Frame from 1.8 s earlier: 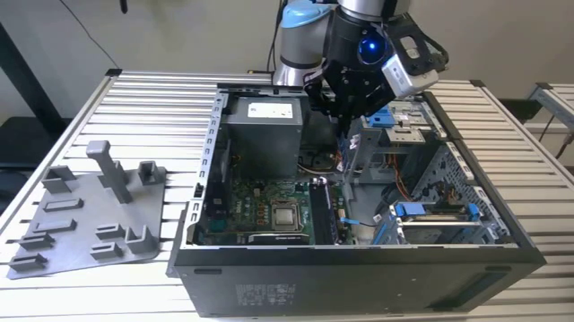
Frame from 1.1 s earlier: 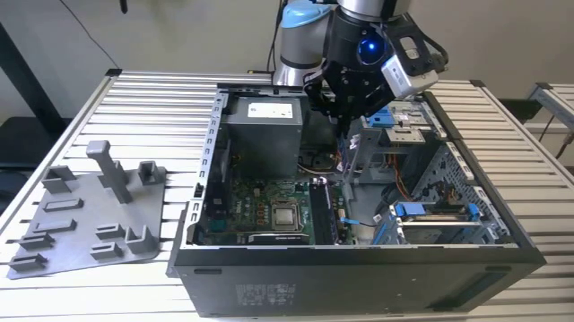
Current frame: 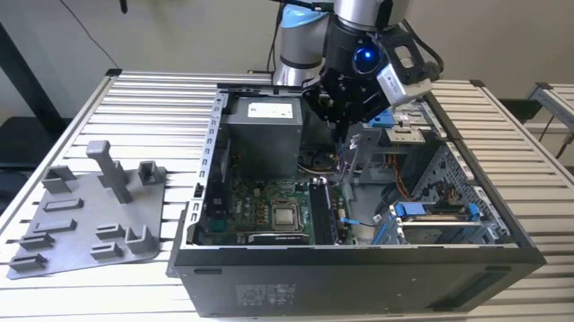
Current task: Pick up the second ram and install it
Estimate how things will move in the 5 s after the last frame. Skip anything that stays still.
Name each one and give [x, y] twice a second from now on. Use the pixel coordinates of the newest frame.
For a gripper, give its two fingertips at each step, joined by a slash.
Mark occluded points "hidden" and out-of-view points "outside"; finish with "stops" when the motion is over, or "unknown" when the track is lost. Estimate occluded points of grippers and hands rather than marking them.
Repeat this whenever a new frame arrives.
RAM stick: [341, 153] [340, 155] [339, 157] [338, 160] [337, 163] [335, 165] [334, 168] [333, 171] [332, 175] [330, 178] [328, 181]
robot gripper: [336, 144]/[343, 144] [336, 146]/[342, 146] [335, 148]/[341, 148] [334, 151]/[340, 151] [333, 154]/[339, 154] [332, 157]/[338, 157] [331, 159]/[337, 159] [329, 163]/[336, 163] [328, 167]/[334, 167] [326, 170]/[333, 170] [324, 173]/[330, 173]

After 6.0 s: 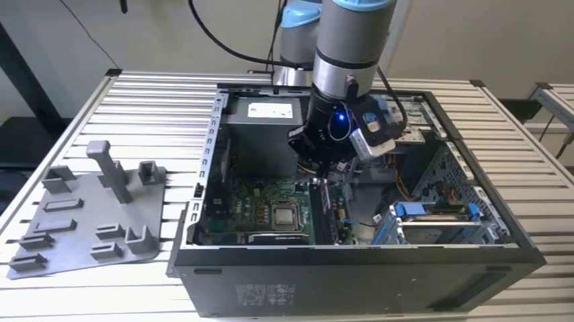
RAM stick: [323, 187] [322, 188] [321, 188] [321, 191] [320, 193] [320, 197] [321, 200] [321, 203] stops
robot gripper: [319, 180]/[326, 180] [319, 181]/[325, 181] [318, 181]/[324, 181] [317, 183]/[324, 183] [317, 186]/[323, 186] [317, 191]/[323, 191] [317, 195]/[324, 195] [317, 198]/[324, 198] stops

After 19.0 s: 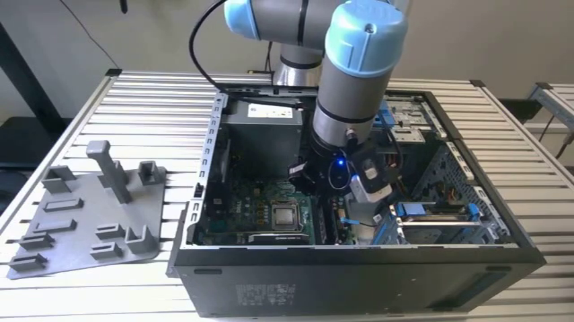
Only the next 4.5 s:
robot gripper: [321, 207]/[326, 207] [320, 207]/[326, 207] [320, 208]/[326, 208] [320, 208]/[326, 208] [319, 208]/[327, 208] [318, 207]/[329, 207] [318, 205]/[330, 205] [319, 202]/[331, 202] [319, 200]/[332, 200] [320, 197]/[333, 197]

